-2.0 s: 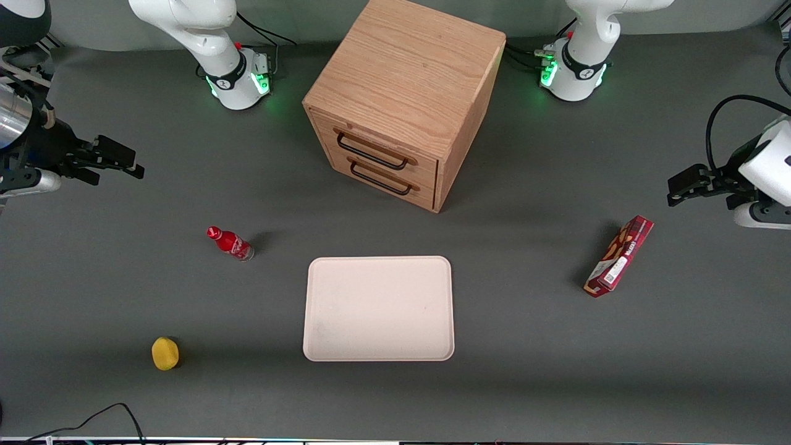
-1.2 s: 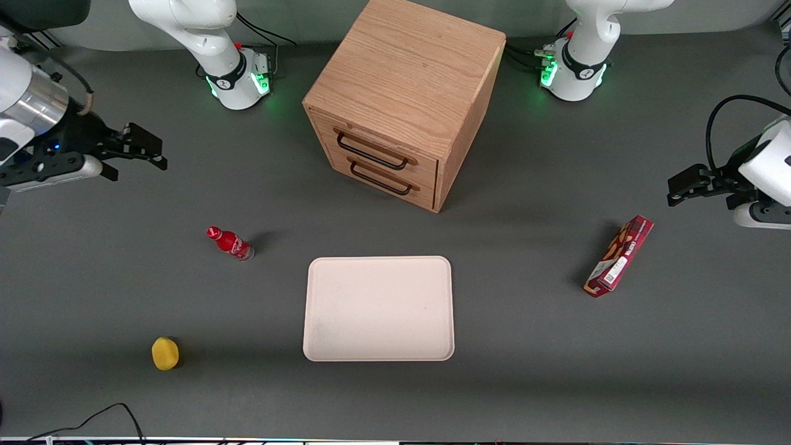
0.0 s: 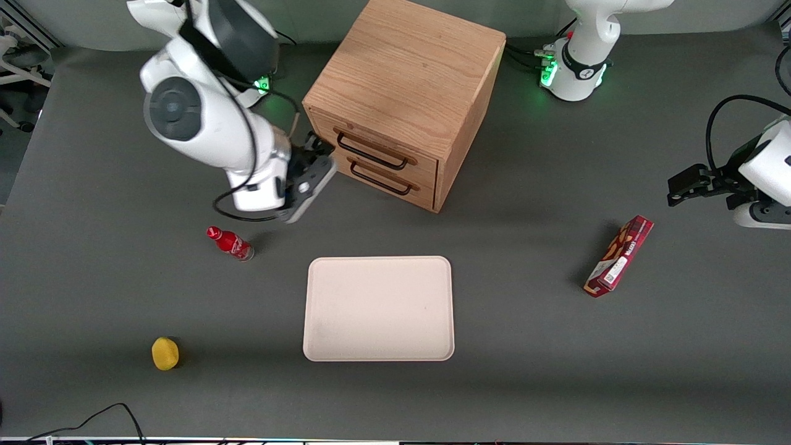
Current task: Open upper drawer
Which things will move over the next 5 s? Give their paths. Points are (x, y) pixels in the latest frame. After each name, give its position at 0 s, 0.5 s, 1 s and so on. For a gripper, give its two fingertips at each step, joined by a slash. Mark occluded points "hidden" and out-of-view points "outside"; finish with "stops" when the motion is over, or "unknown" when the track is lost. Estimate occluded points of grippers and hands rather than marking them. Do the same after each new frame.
gripper: (301, 198)/(329, 166) (333, 189)/(353, 152) (348, 191)/(365, 155) (350, 193)/(367, 157) (358, 188)/(374, 152) (361, 188)/(376, 153) (362, 188)/(377, 153) (362, 193)/(378, 159) (362, 196)/(378, 162) (360, 202)/(376, 169) (357, 207)/(373, 174)

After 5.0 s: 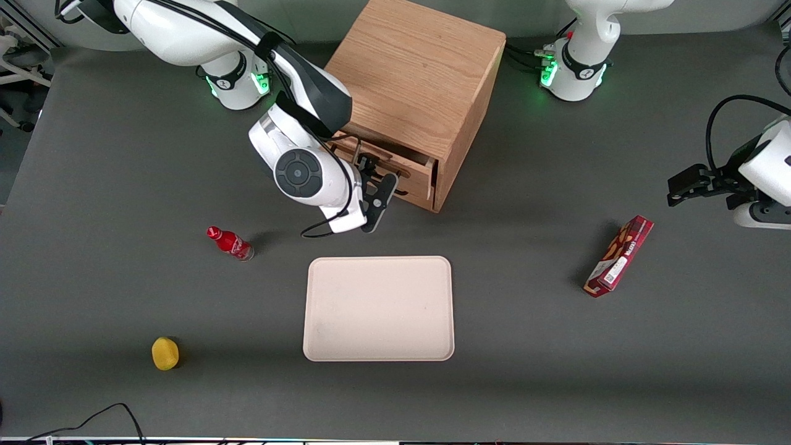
wooden upper drawer with black handle: (393, 117) (387, 127) (382, 136) (375, 149) (371, 155) (366, 163) (359, 173) (352, 184) (348, 193) stops
gripper: (357, 207)/(373, 173) (351, 218)/(368, 184) (346, 228)/(363, 194) (336, 242)/(354, 209) (332, 249)/(349, 215) (326, 256)/(345, 222) (316, 268)/(335, 235) (303, 280)/(324, 247) (292, 288)/(314, 255) (288, 293)/(311, 259) (281, 287)/(305, 251)

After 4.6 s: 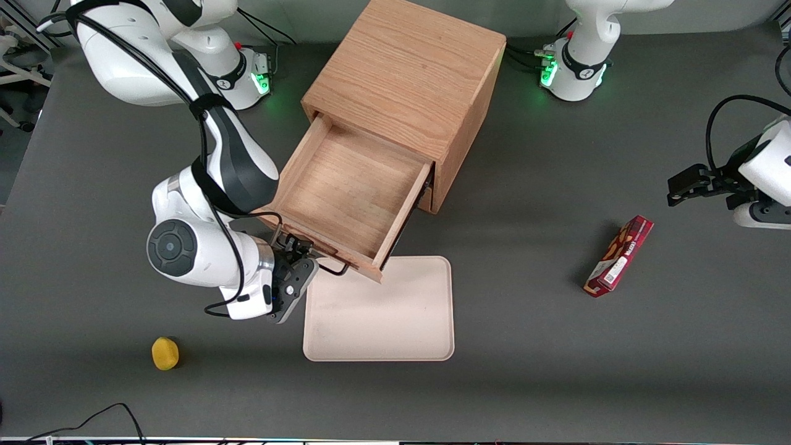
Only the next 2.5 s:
gripper: (288, 292)/(311, 257) (277, 288)/(301, 251) (207, 246)/(241, 208) (114, 177)/(161, 154) (60, 149)/(111, 134) (71, 157)/(120, 152)

